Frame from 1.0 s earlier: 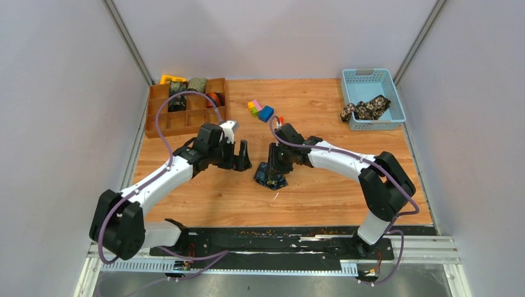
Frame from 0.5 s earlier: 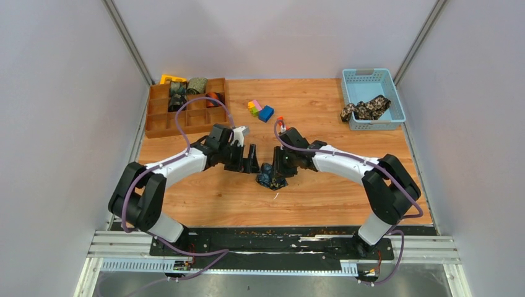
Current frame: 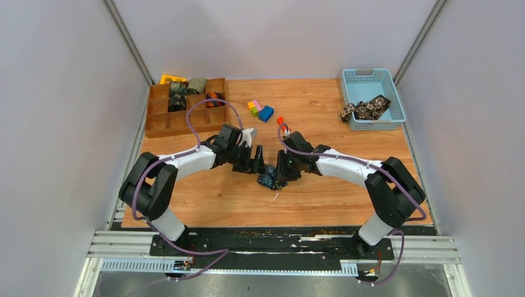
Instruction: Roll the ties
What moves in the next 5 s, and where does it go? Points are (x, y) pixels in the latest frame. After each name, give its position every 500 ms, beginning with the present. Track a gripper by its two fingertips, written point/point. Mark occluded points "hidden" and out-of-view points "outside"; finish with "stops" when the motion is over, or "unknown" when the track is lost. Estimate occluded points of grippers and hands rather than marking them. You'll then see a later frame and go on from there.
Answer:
dark blue patterned rolled tie: (272, 178) (272, 178) (274, 179) (275, 177) (259, 168) (231, 148) (193, 127) (164, 116) (160, 123) stops
robot's left gripper: (253, 173)/(268, 174) (262, 176)/(274, 177) (270, 178)/(278, 179) (269, 174)/(277, 176) (253, 165)/(261, 168) (227, 143)/(236, 144) (182, 125)/(191, 124) (153, 114)/(163, 112) (152, 122)/(161, 120) stops
robot's right gripper: (275, 179)/(280, 179) (279, 183)/(284, 183) (283, 183)/(288, 184) (286, 180)/(293, 181) (288, 175)/(296, 174) stops

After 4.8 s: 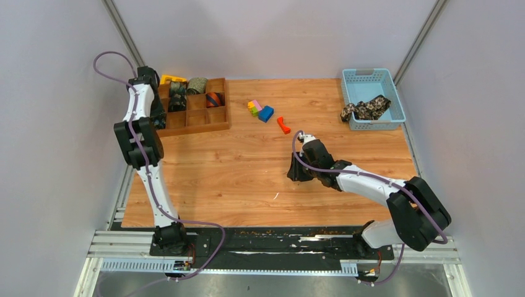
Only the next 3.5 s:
robot's left gripper: (150, 124)/(158, 122) (152, 127)/(160, 125) (153, 129)/(160, 125) (153, 130)/(160, 124) (151, 133)/(165, 121) (139, 121)/(157, 106) (154, 147)/(175, 134) (172, 166)/(193, 158)
robot's right gripper: (288, 175)/(294, 174) (288, 175)/(294, 174) (288, 175)/(294, 174) (288, 175)/(294, 174) (288, 175)/(294, 174) (288, 176)/(294, 175) (292, 171)/(300, 169) (300, 148)/(317, 144)

